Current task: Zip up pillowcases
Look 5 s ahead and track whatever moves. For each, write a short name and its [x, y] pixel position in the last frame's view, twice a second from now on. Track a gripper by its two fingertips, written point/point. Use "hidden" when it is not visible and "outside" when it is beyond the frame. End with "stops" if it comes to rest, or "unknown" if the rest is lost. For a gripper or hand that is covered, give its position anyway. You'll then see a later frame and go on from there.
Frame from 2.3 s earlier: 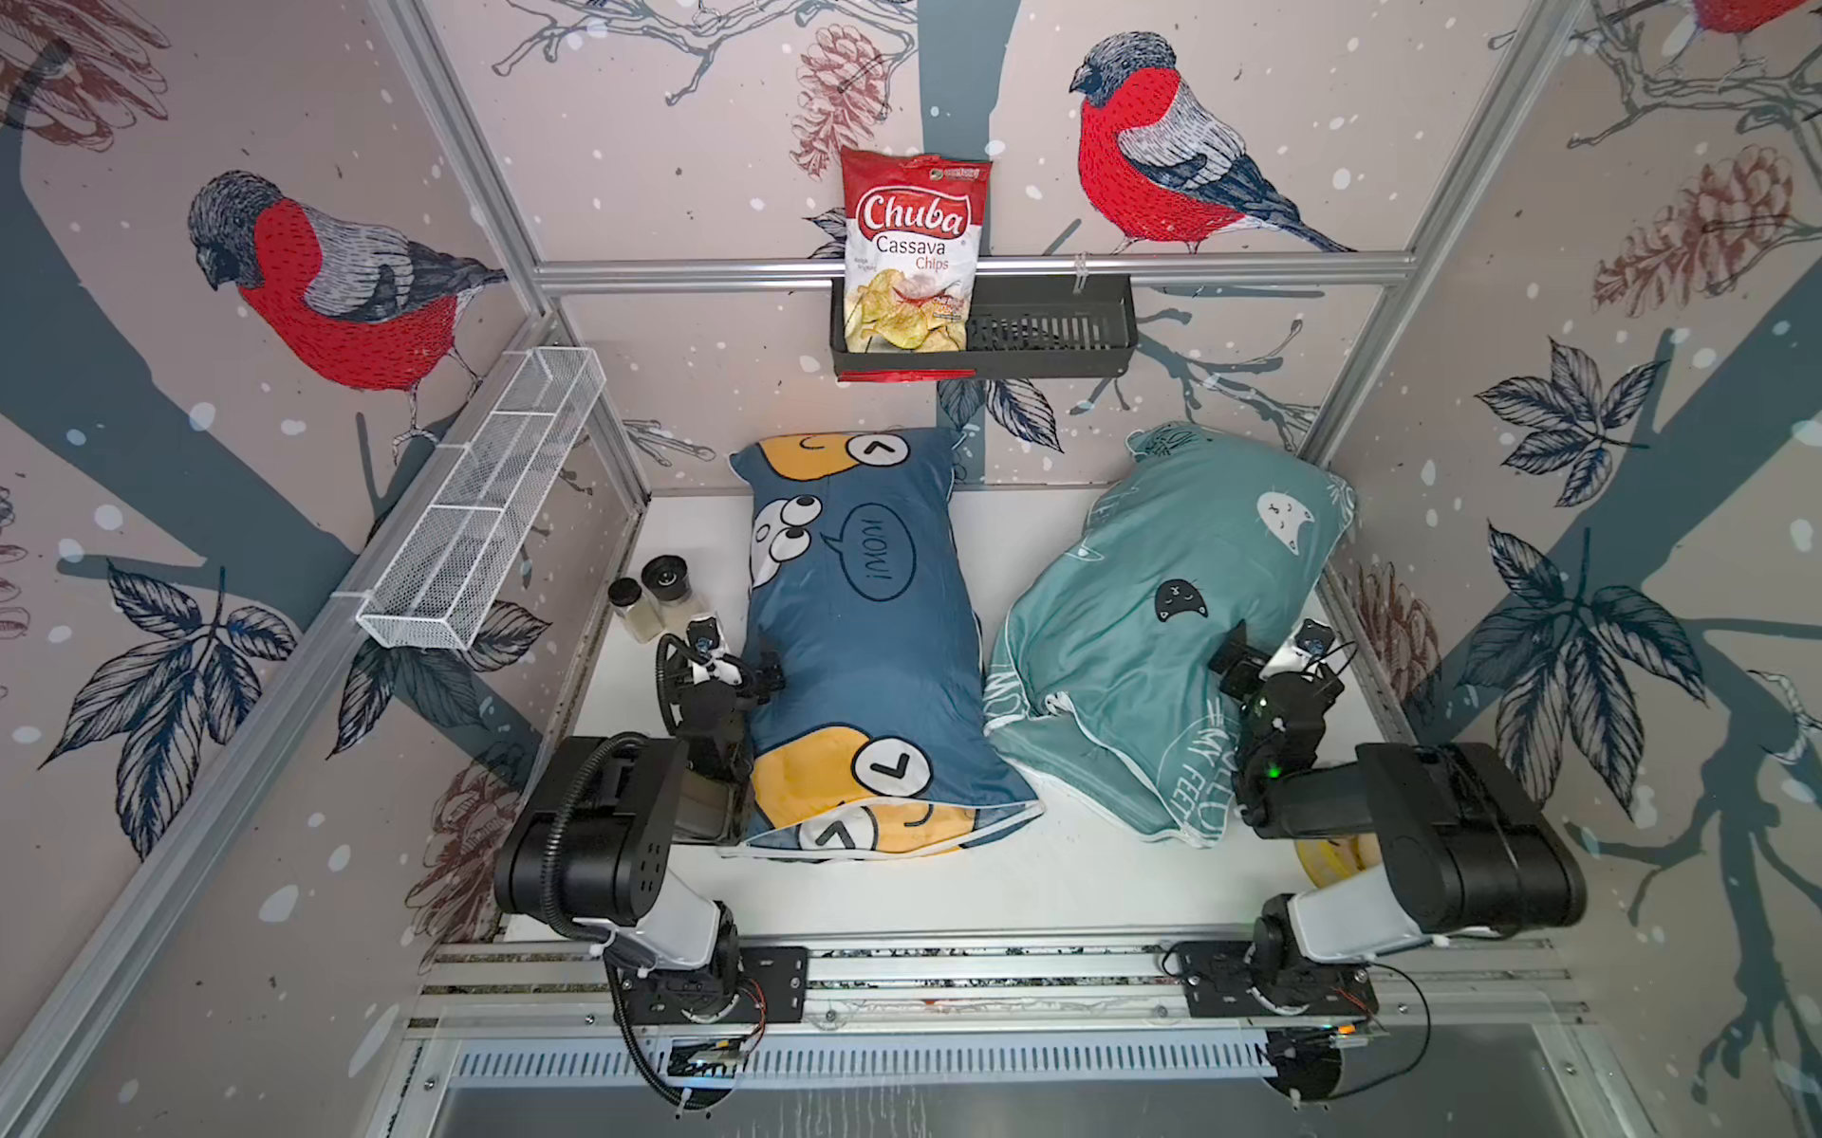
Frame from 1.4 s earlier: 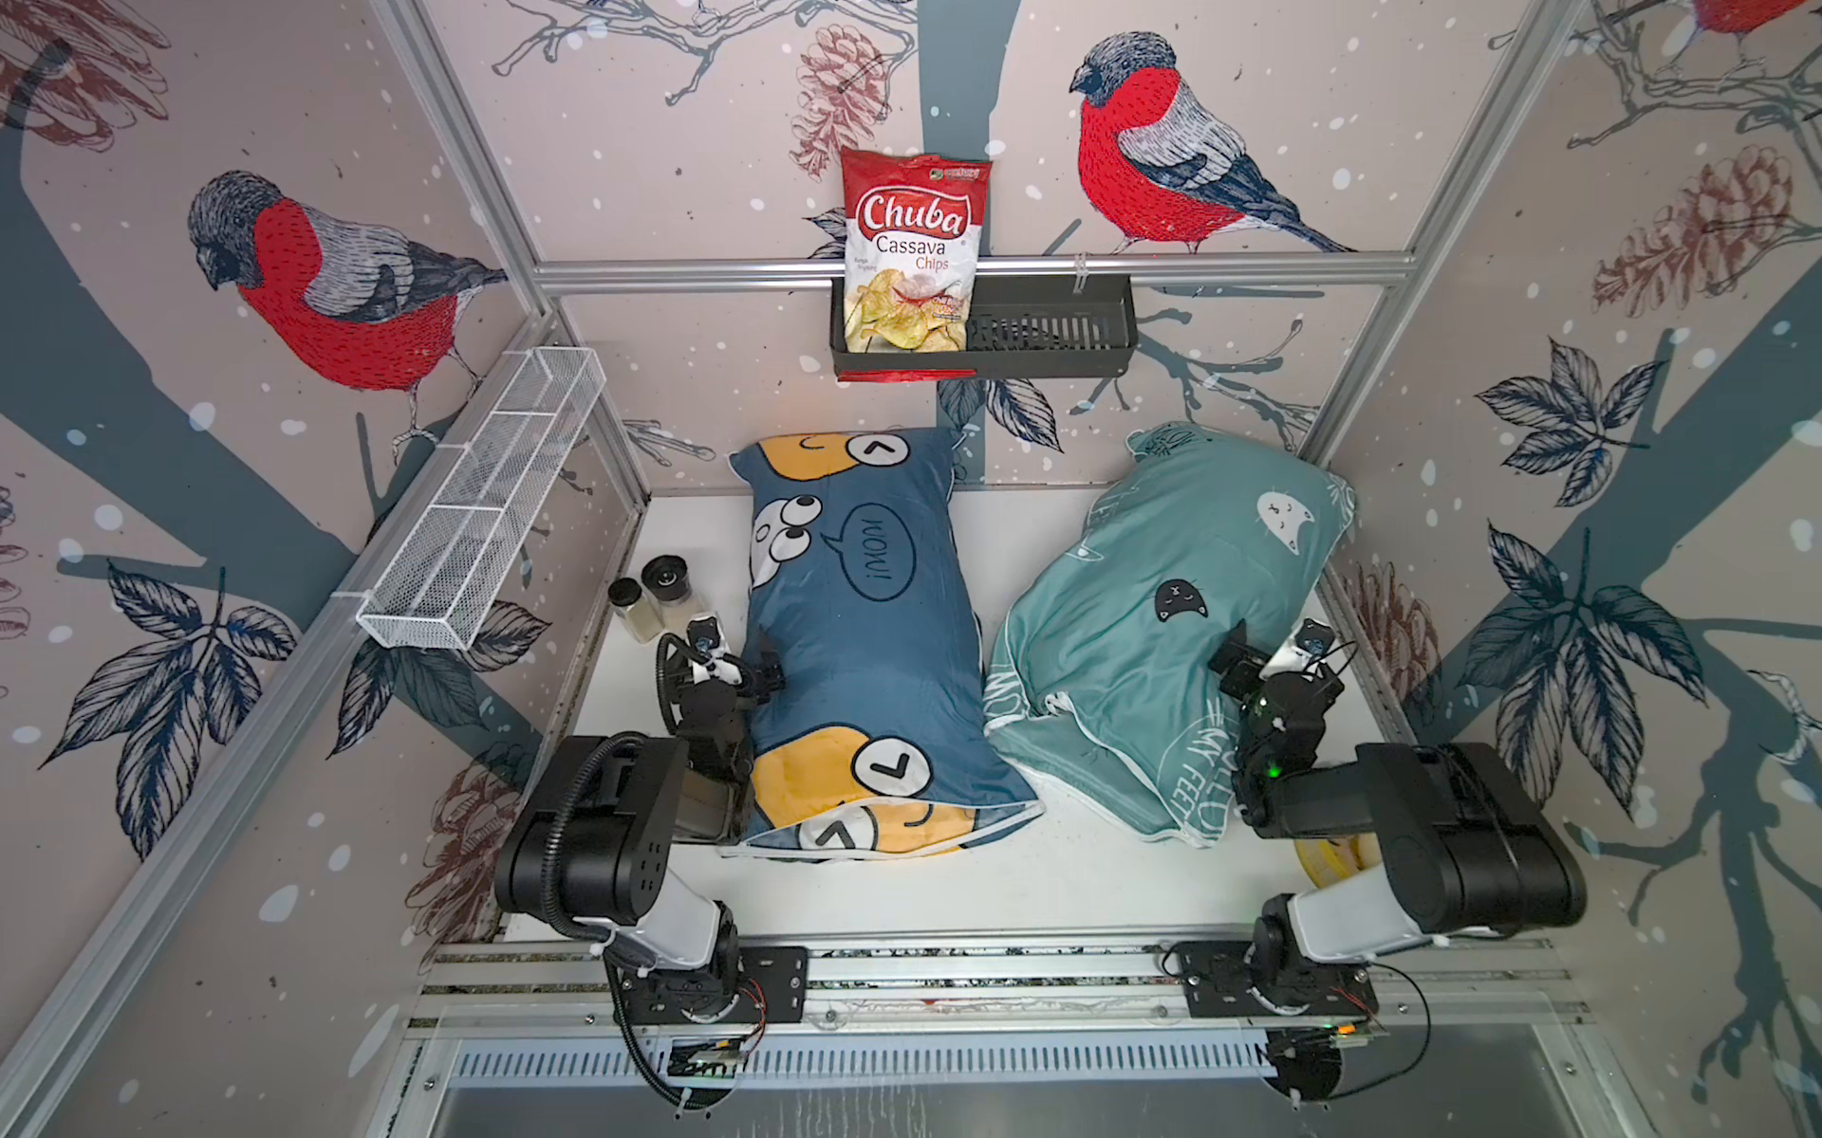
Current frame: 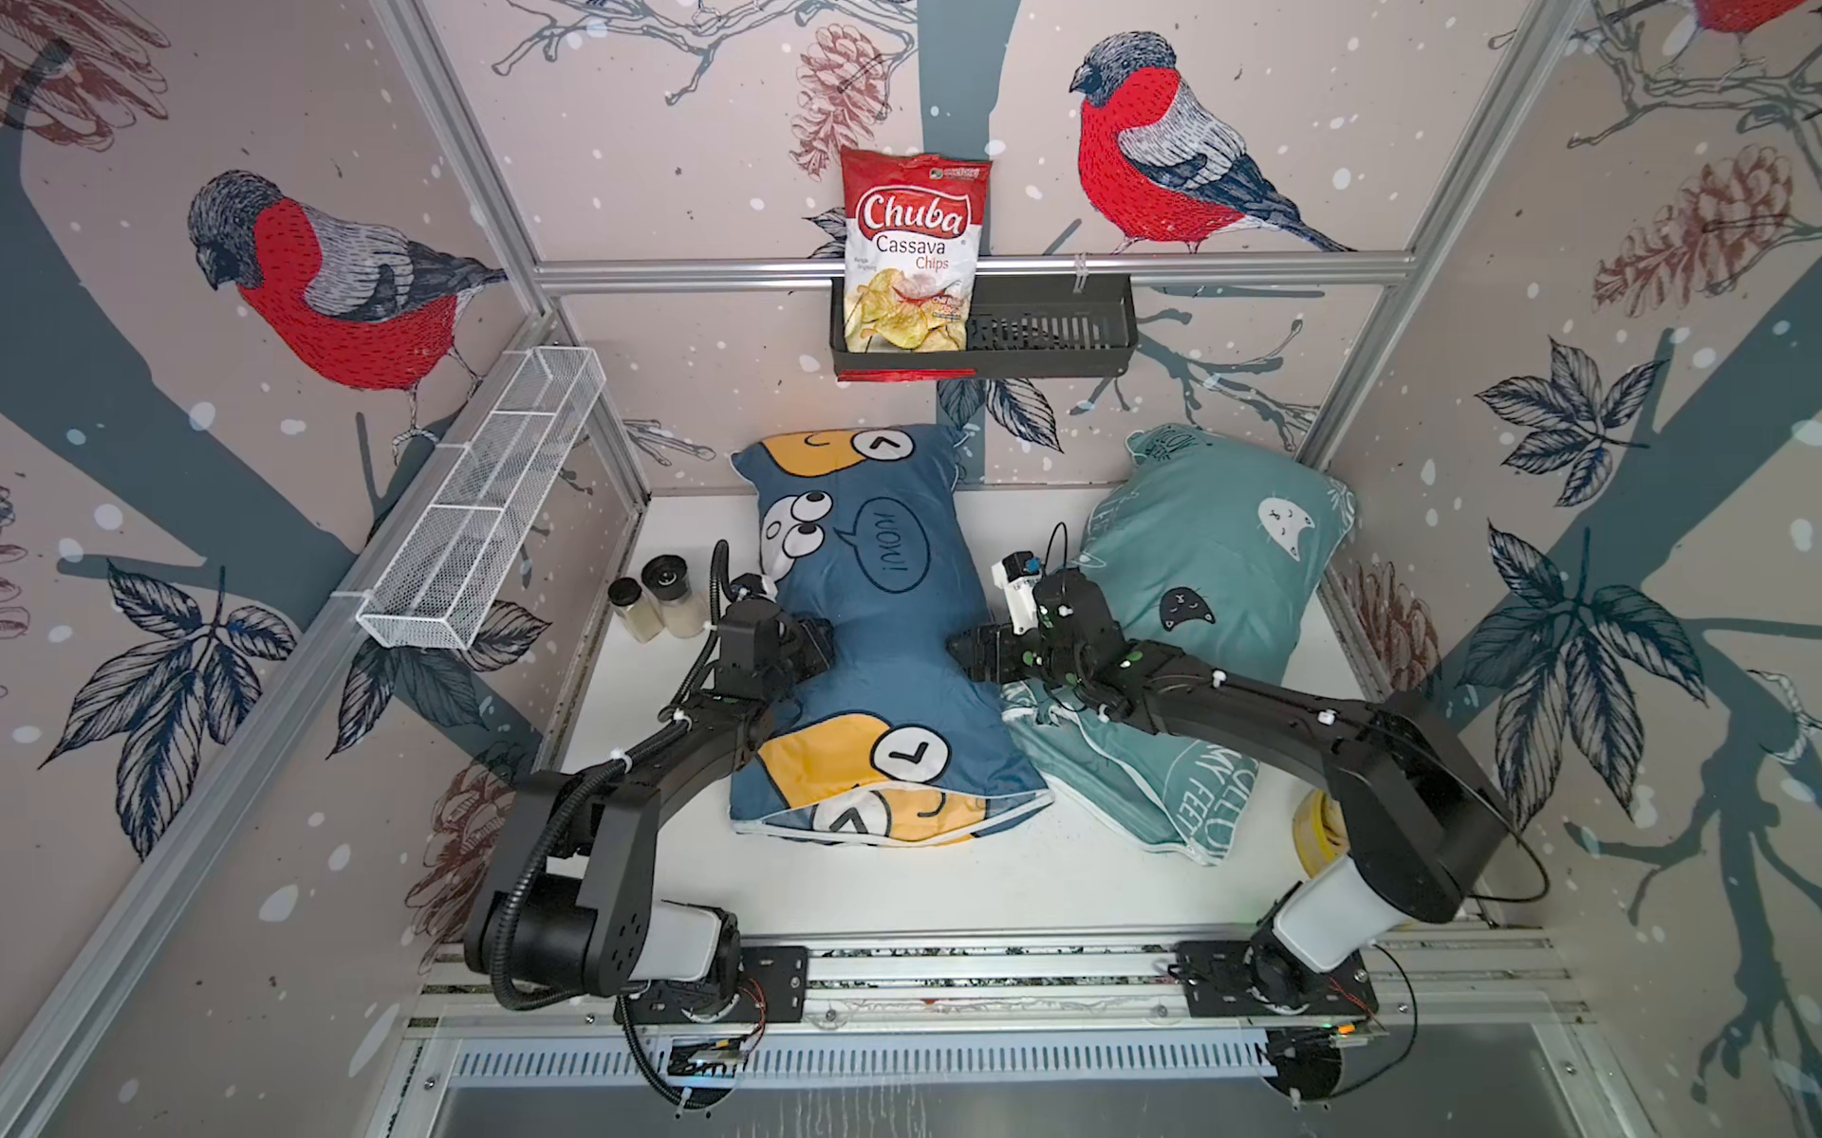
blue cartoon pillow: [880, 640] [897, 627] [911, 616] stops
robot's left gripper: [805, 638]/[831, 627] [853, 602]/[878, 589] [808, 608]/[870, 592] [792, 737]/[842, 715] [836, 748]/[859, 729] [848, 725]/[856, 718] [854, 713]/[855, 712] [847, 729]/[848, 728] [851, 723]/[852, 722] [863, 701]/[864, 701] [859, 687]/[860, 687]
robot's right gripper: [946, 645]/[990, 637] [934, 703]/[982, 684] [954, 634]/[998, 631] [961, 613]/[1003, 616] [962, 617]/[1004, 619] [961, 618]/[1003, 620] [983, 621]/[1031, 626] [930, 688]/[965, 682] [874, 688]/[884, 686] [916, 673]/[934, 672] [906, 704]/[916, 704]

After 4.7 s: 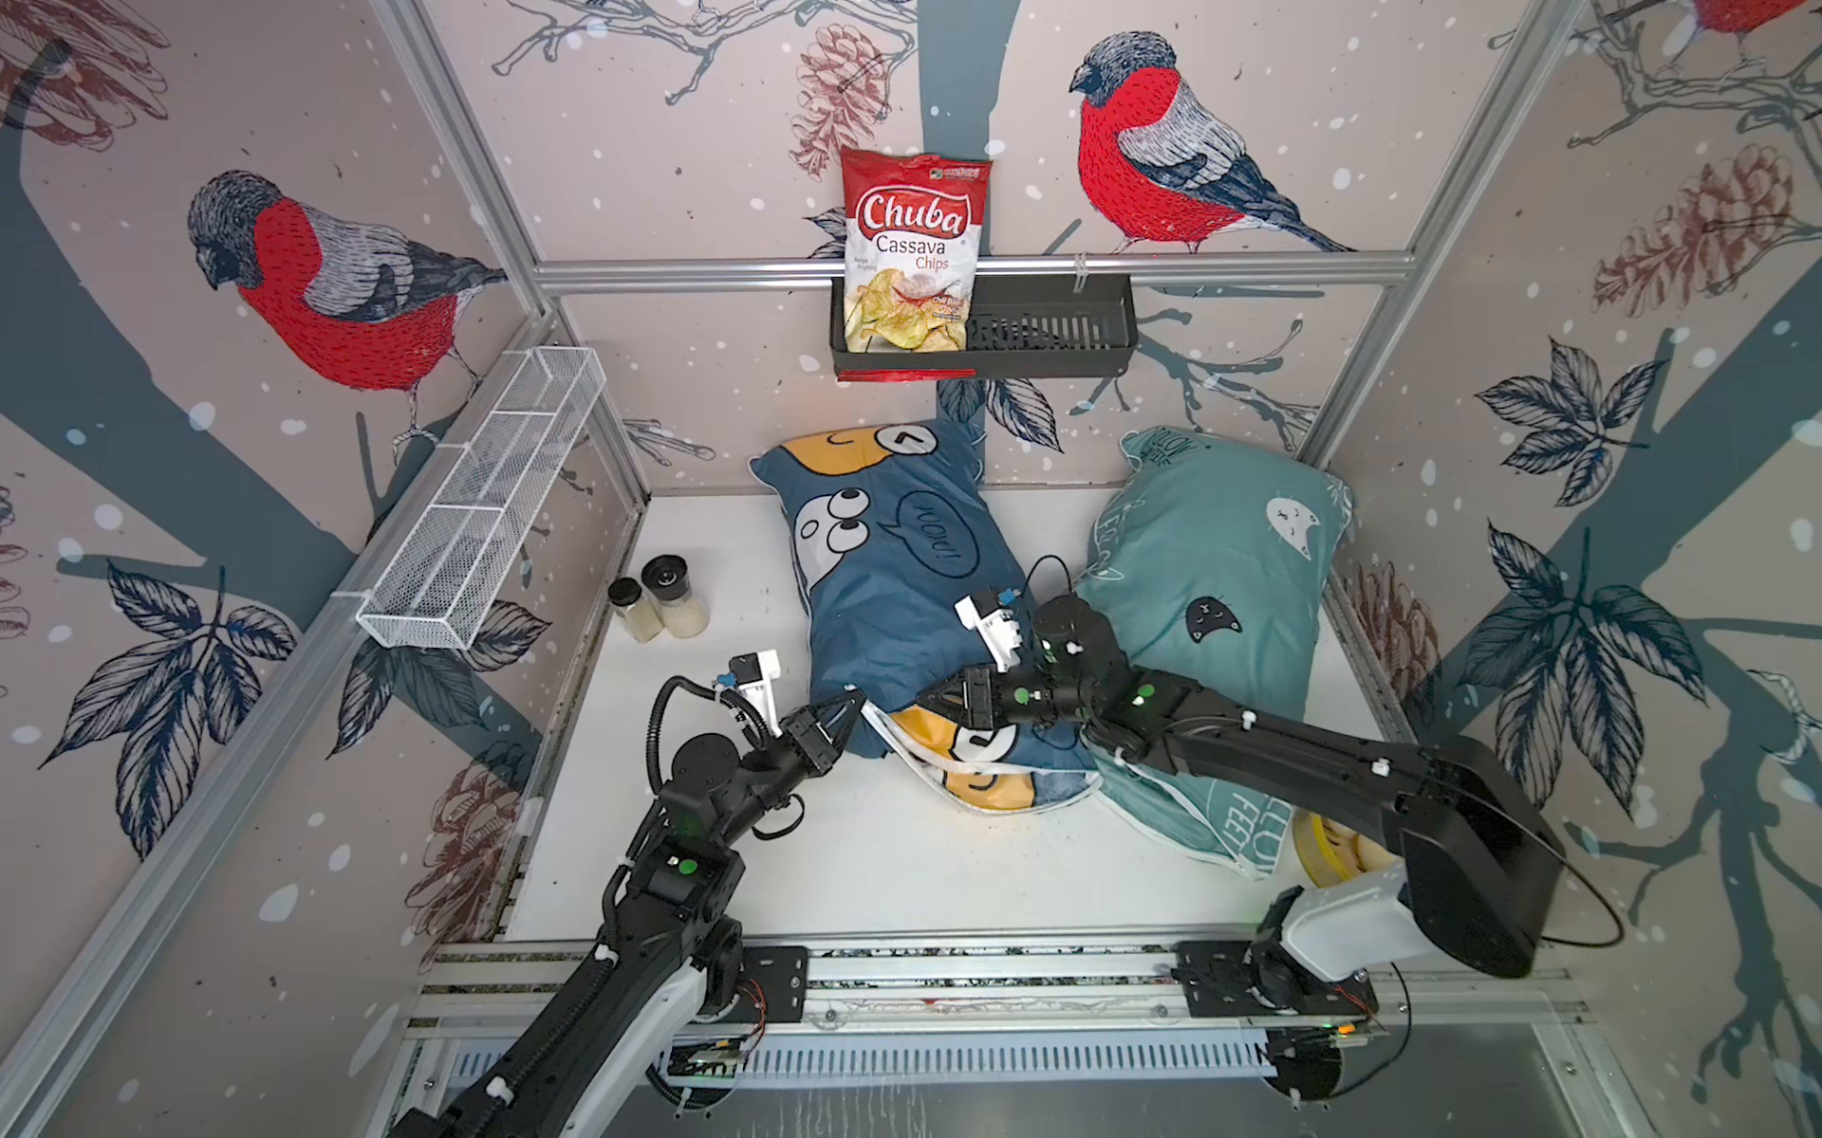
robot's right gripper: [919, 697]/[931, 695] [890, 707]/[901, 708] [877, 704]/[886, 705] stops

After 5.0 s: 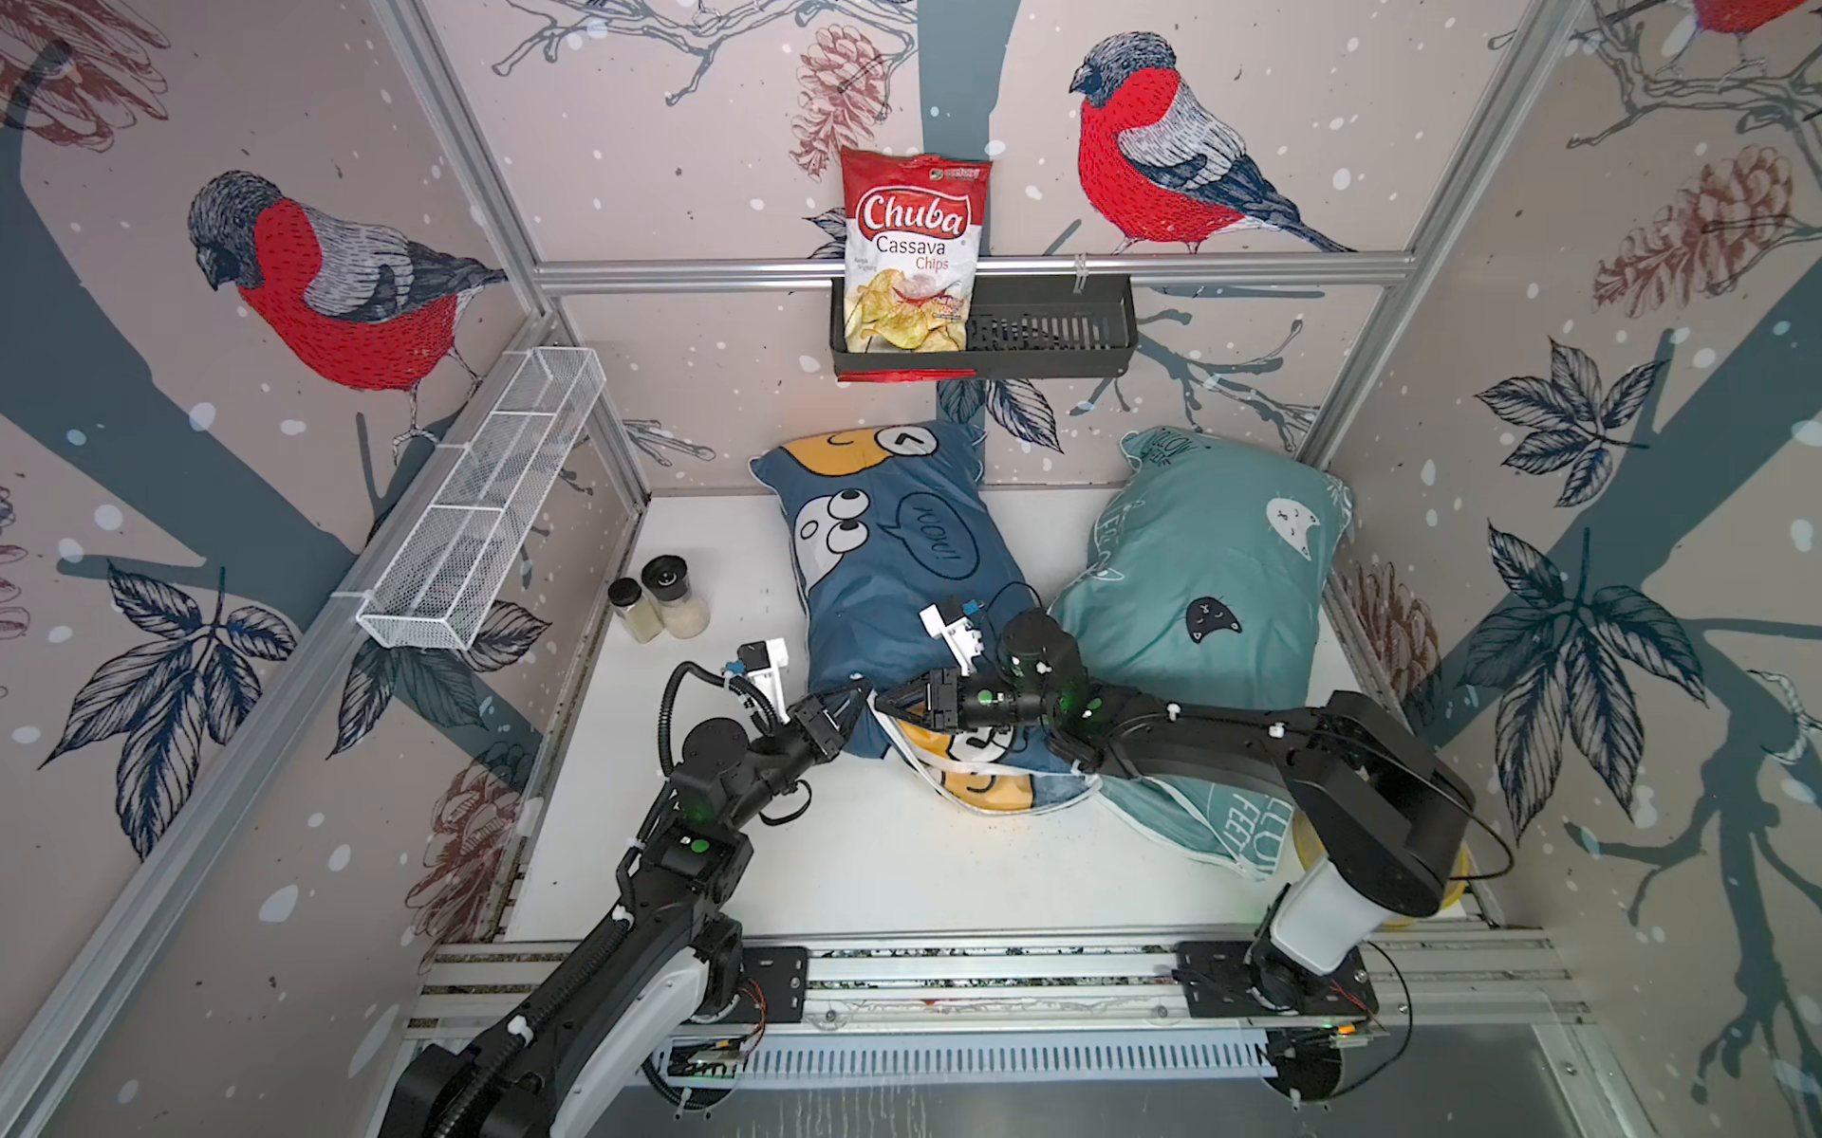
robot's left gripper: [868, 683]/[869, 683] [868, 683]/[869, 683] [869, 684]/[869, 684] [869, 684]/[869, 684] [869, 684]/[869, 684] [869, 684]/[870, 684] [868, 683]/[869, 683] [866, 681]/[867, 681] [862, 678]/[863, 678] [856, 667]/[857, 667] [842, 655]/[843, 655]
robot's right gripper: [875, 704]/[883, 705] [874, 699]/[882, 701] [876, 696]/[882, 697] [877, 696]/[882, 697] [877, 695]/[881, 696] [877, 694]/[880, 695] [878, 694]/[879, 695] [885, 701]/[885, 701] [895, 715]/[895, 715] [910, 733]/[910, 733] [931, 750]/[932, 750]

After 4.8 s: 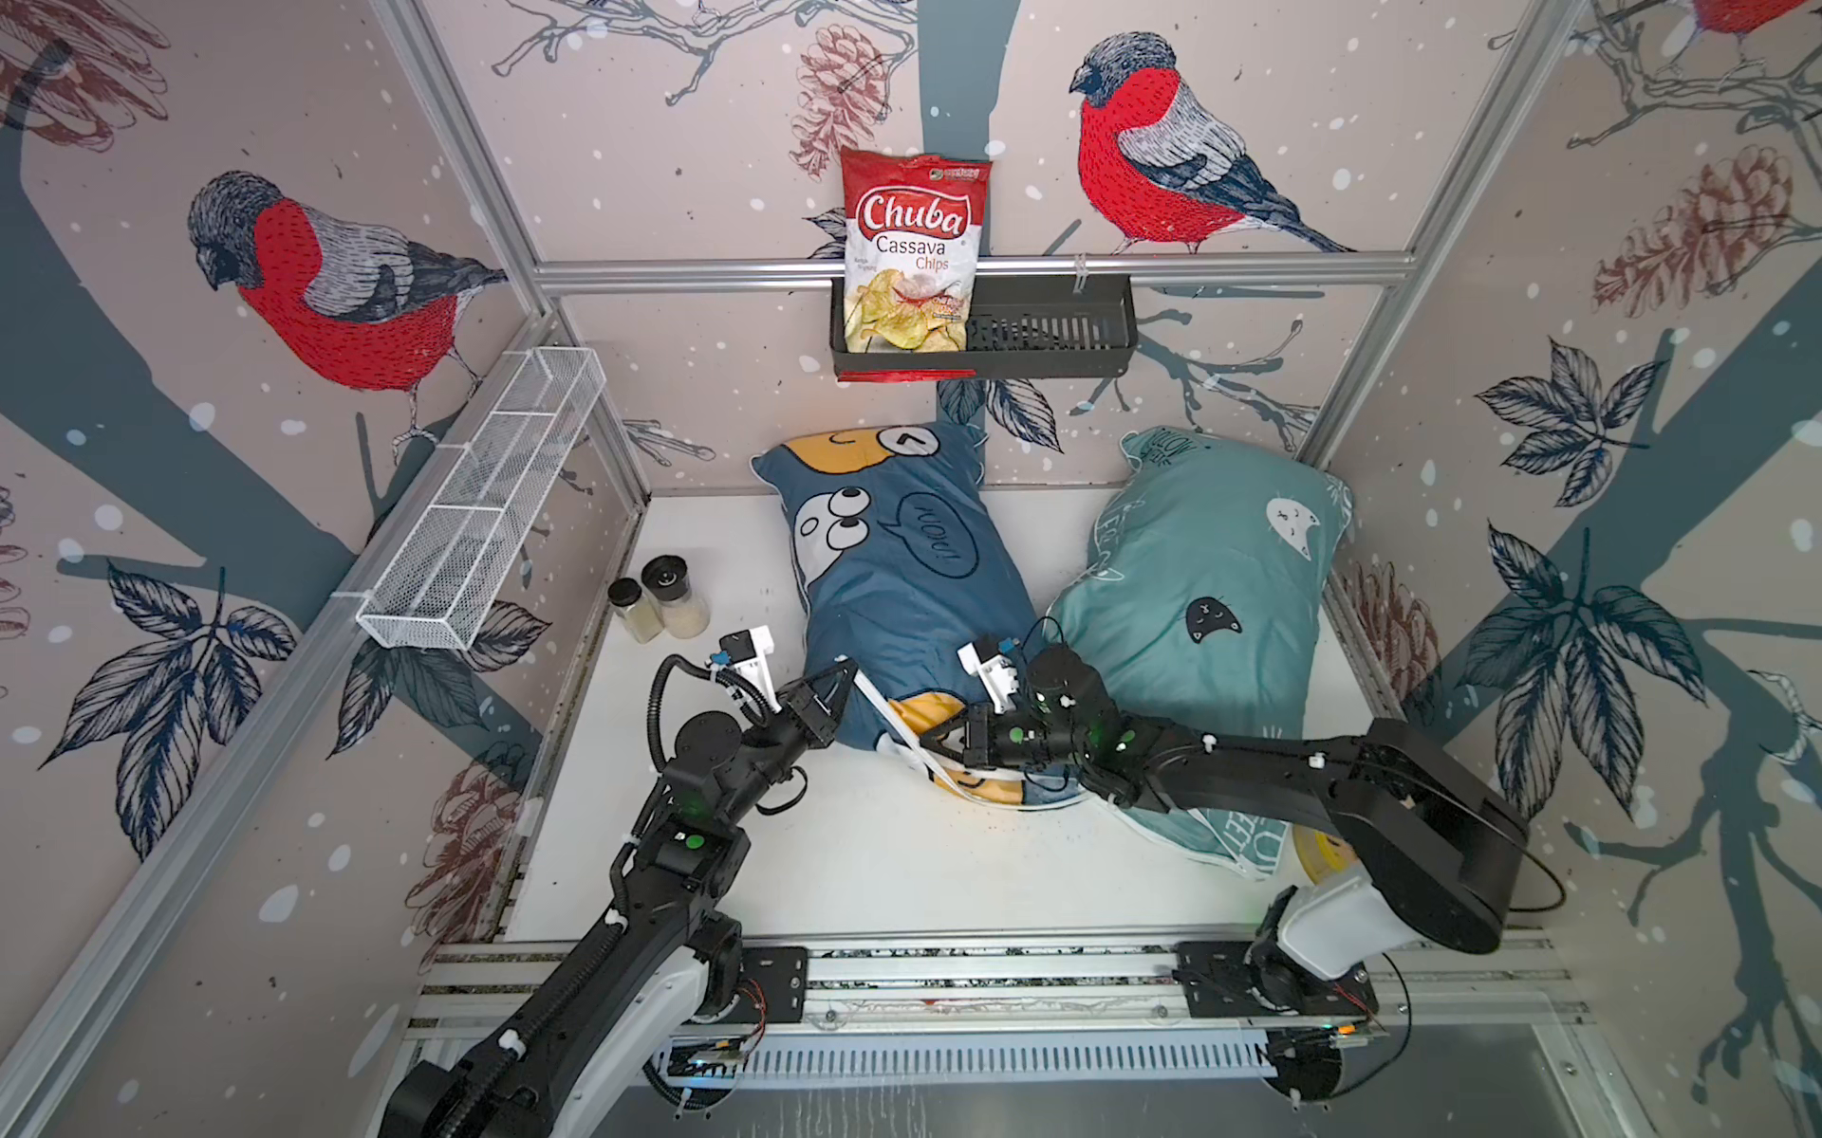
blue cartoon pillow: [917, 615] [913, 613] [910, 612] [907, 610] [904, 607] [891, 618] [866, 640] stops
teal cat pillow: [1199, 640] [1195, 642] [1193, 643] [1191, 643] [1190, 643] [1190, 643] [1190, 643] [1184, 641] [1152, 632] [1121, 622] [1093, 615]
robot's left gripper: [852, 662]/[853, 662] [832, 650]/[833, 650] [826, 642]/[827, 641] [816, 628]/[817, 627] [803, 622]/[804, 622] [775, 605]/[787, 601] [728, 581]/[791, 568] [970, 560]/[1023, 567] [1071, 573]/[1107, 578] [1091, 591]/[1092, 591] [988, 542]/[1037, 547]
robot's right gripper: [921, 741]/[922, 741] [944, 759]/[945, 759] [978, 786]/[979, 786] [1019, 803]/[1020, 803] [1048, 808]/[1049, 809] [1032, 733]/[1080, 745] [1231, 617]/[1295, 656] [1286, 651]/[1341, 702] [1222, 652]/[1272, 693] [1192, 639]/[1235, 671] [1141, 584]/[1179, 606]

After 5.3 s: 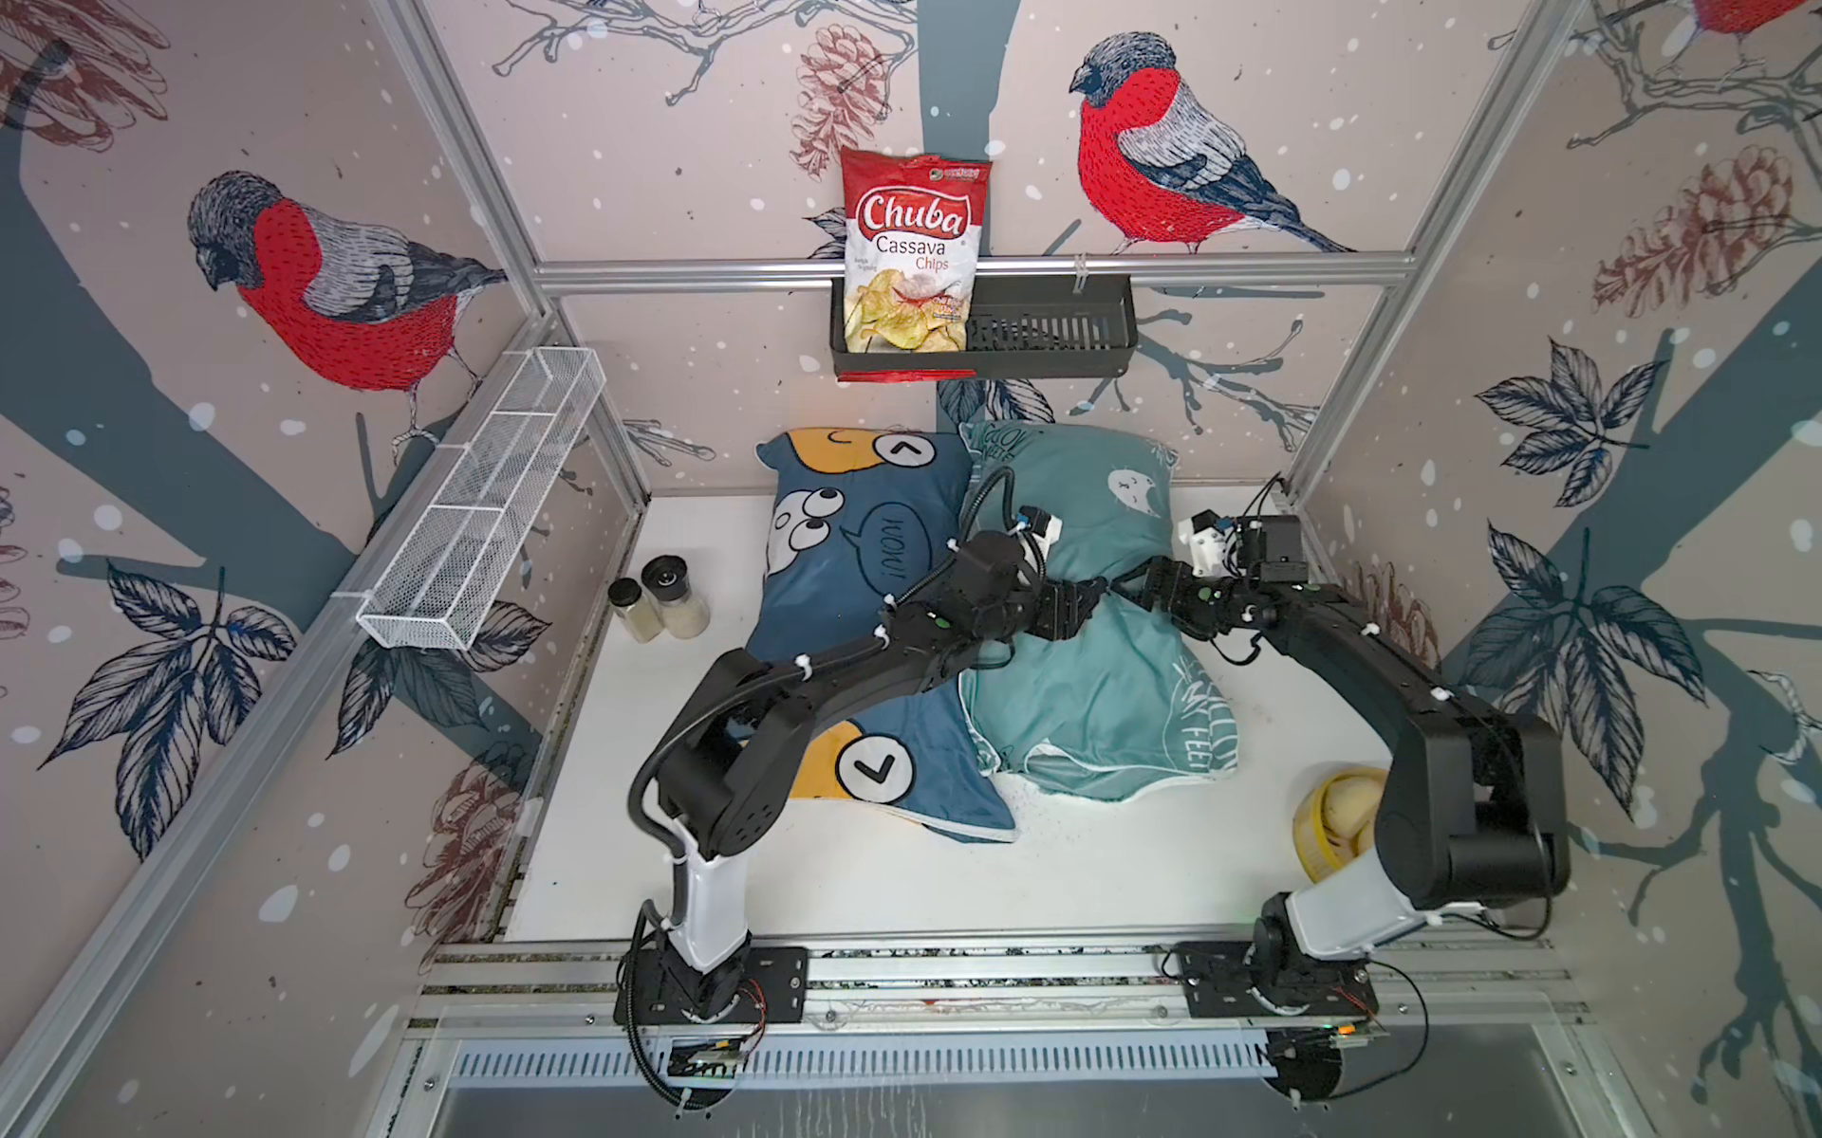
robot's left gripper: [1060, 585]/[1097, 594] [1041, 574]/[1070, 571] [1041, 565]/[1067, 561] [1038, 567]/[1061, 563] [1039, 565]/[1062, 562] [1004, 543]/[1048, 539] [1077, 617]/[1111, 621] [1148, 721]/[1163, 715] [1161, 725]/[1174, 716] [1163, 734]/[1174, 726] [1160, 741]/[1169, 734]
robot's right gripper: [1112, 584]/[1148, 605] [1179, 632]/[1218, 664] [1159, 713]/[1187, 737] [1184, 738]/[1194, 748] [1181, 745]/[1193, 757] [1196, 738]/[1198, 739] [1199, 730]/[1201, 732] [1185, 725]/[1186, 727] [1176, 720]/[1177, 721] stops

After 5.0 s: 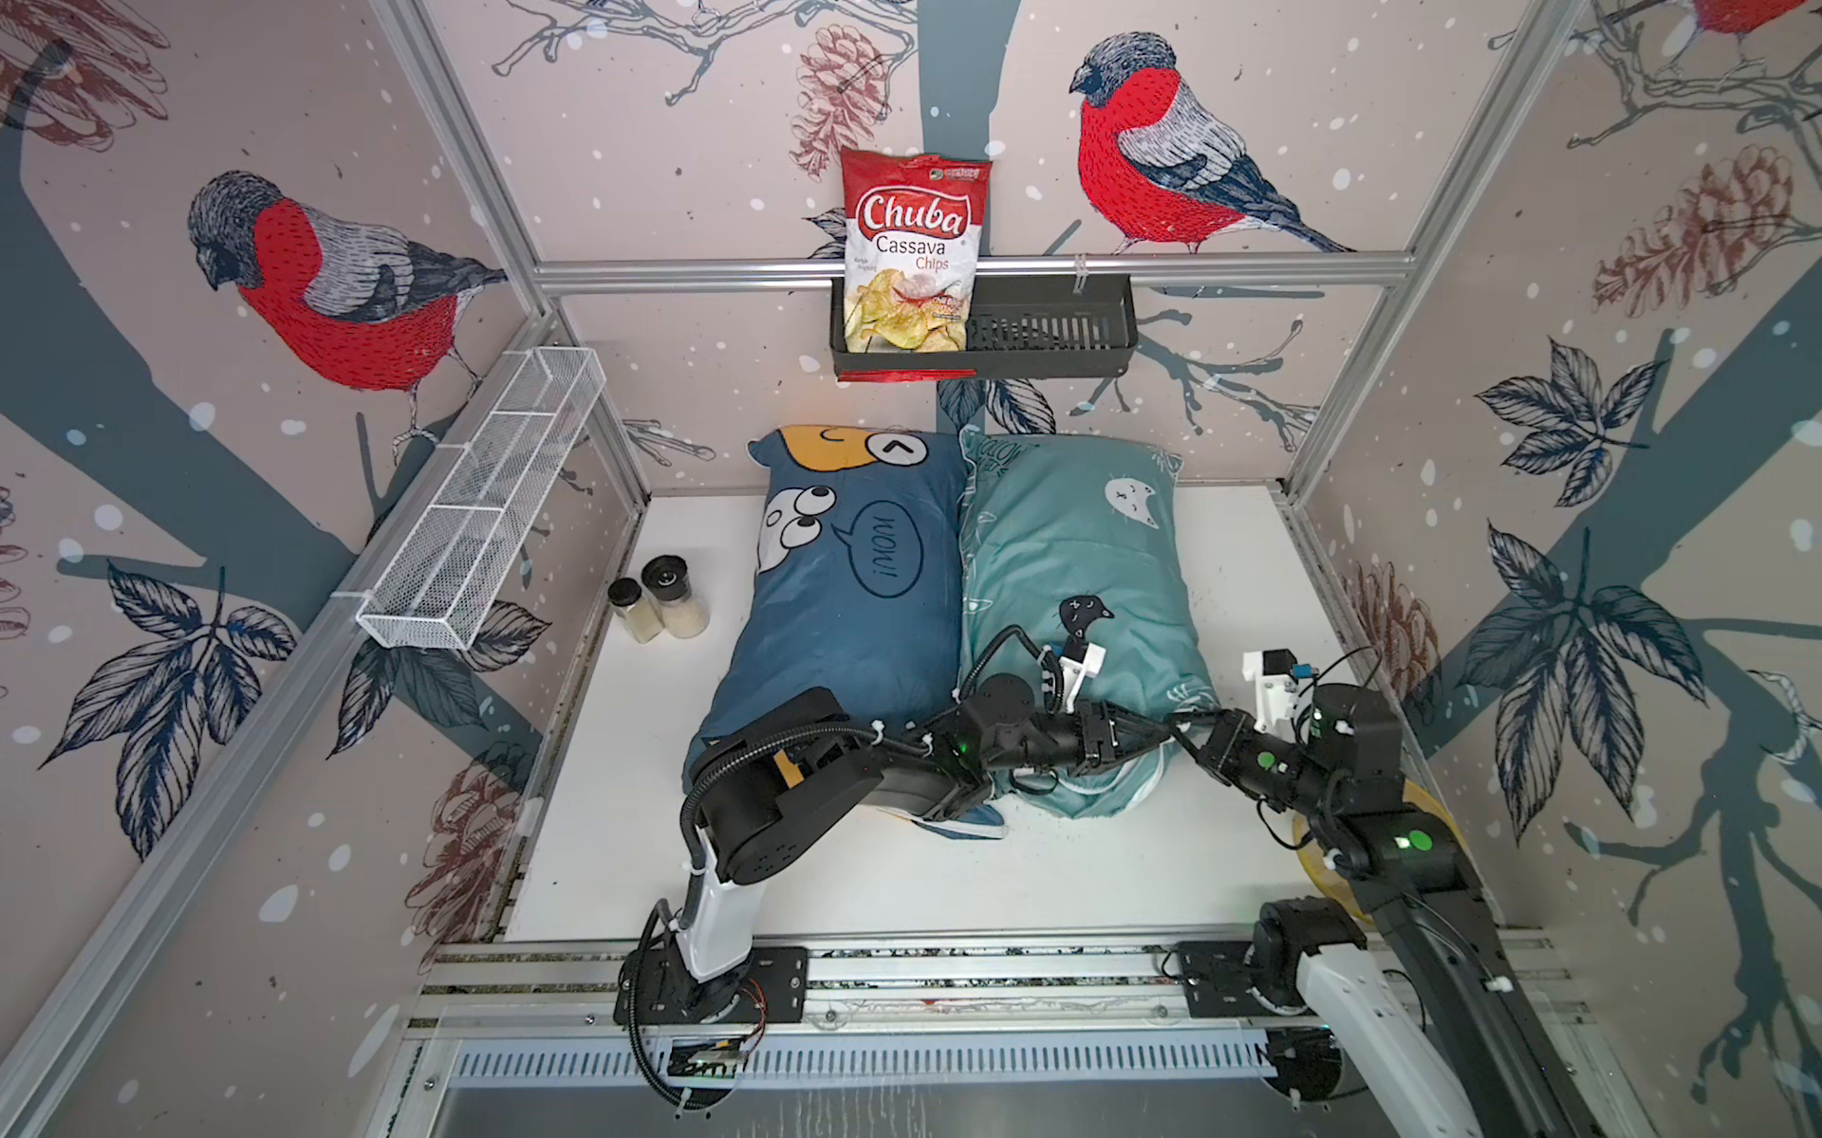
teal cat pillow: [1079, 623] [1079, 623] [1079, 623] [1079, 623] [1081, 621] [1088, 618] [1097, 614] [1104, 613] [1110, 612] stops
robot's left gripper: [1160, 741]/[1169, 734] [1160, 740]/[1166, 734] [1165, 737]/[1169, 733] [1168, 735]/[1169, 735] [1170, 733]/[1171, 733] [1172, 735]/[1172, 734] [1168, 745]/[1168, 745] [1157, 754]/[1158, 754] [1128, 770]/[1129, 770] [1100, 788]/[1101, 788] [1075, 814]/[1076, 815]
robot's right gripper: [1166, 719]/[1167, 720] [1169, 719]/[1170, 721] [1170, 720]/[1171, 721] [1171, 720]/[1172, 721] [1182, 716]/[1183, 717] [1212, 699]/[1213, 700] [1245, 676]/[1247, 678] [1267, 658]/[1269, 660] [1284, 650]/[1286, 652] [1296, 643]/[1298, 645] [1305, 630]/[1307, 632]

